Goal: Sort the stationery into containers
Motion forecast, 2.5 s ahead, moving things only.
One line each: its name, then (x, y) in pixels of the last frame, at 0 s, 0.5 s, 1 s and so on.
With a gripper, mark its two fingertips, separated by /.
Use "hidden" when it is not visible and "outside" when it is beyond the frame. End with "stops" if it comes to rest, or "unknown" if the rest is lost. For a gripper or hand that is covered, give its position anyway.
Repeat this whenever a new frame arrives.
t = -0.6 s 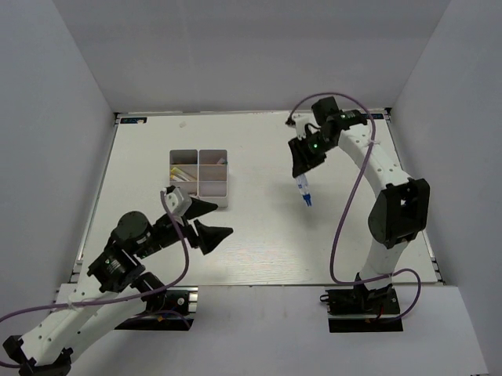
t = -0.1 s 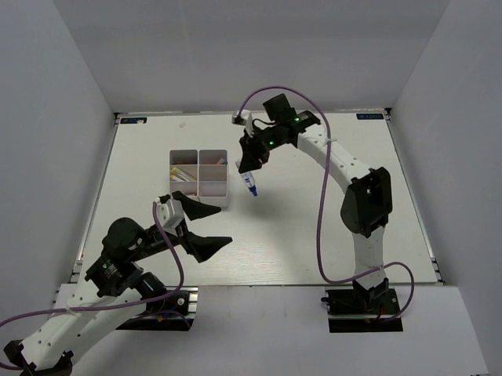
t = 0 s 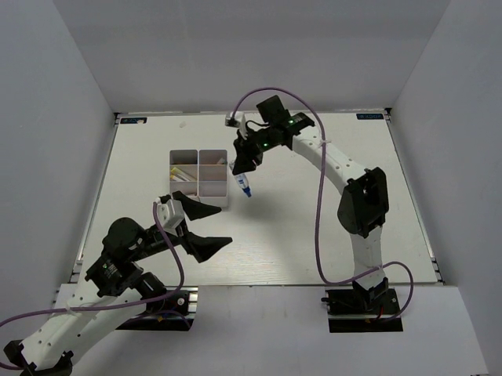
clear bottle with blue cap: (241, 179) (223, 178) (212, 182) (211, 191) stops
robot's left gripper: (222, 209)/(232, 237) (223, 211)/(233, 239) (224, 210)/(233, 239) (223, 210)/(233, 238) (221, 205)/(233, 234) (222, 194)/(242, 211)
robot's right gripper: (233, 172)/(234, 166) (208, 167)/(208, 160) (203, 174)/(205, 167) (201, 189)/(202, 175) (228, 174)/(233, 155) (316, 170)/(340, 156)

